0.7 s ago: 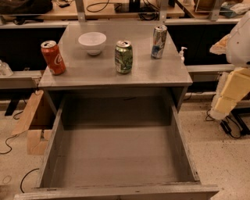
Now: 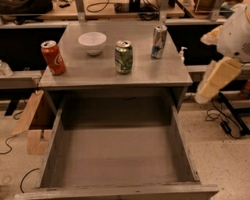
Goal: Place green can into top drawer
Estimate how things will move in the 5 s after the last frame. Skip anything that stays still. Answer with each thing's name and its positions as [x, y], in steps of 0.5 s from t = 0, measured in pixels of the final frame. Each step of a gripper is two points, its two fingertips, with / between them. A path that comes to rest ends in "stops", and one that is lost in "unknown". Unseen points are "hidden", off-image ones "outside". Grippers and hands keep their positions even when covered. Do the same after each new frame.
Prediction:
green can: [124, 57] [124, 57] [124, 57] [124, 57] [124, 57] [124, 57] [123, 57] [123, 57] [120, 55] [115, 60] [108, 80]
robot gripper: [199, 100]/[202, 39] [171, 75]/[181, 25] [142, 51]/[159, 10] [135, 53]/[154, 15] [128, 56]/[149, 21] [122, 57]/[142, 27] [118, 58]/[133, 36] [114, 59]/[124, 44] [110, 58]/[119, 45] [105, 63]/[114, 49] [98, 84]/[107, 67]

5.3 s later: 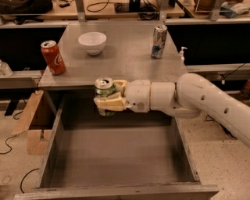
green can: [105, 97] [103, 111] [102, 115] [101, 122] [100, 128] [101, 132] [99, 133] [98, 135] [98, 138] stops
robot gripper: [95, 100]/[104, 84] [93, 115]/[102, 99] [92, 120]/[101, 104] [92, 127]/[100, 111] [92, 134]/[100, 118] [92, 137]/[100, 122] [91, 139]/[99, 123] [91, 143]/[99, 121] [93, 155]/[103, 113] [105, 149]/[116, 103] [114, 139]/[127, 89]

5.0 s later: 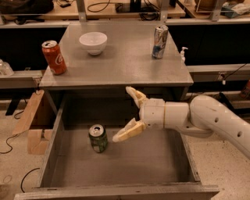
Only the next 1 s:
robot gripper: [114, 139]/[127, 89] [126, 112]/[145, 61] [140, 82]/[164, 28]

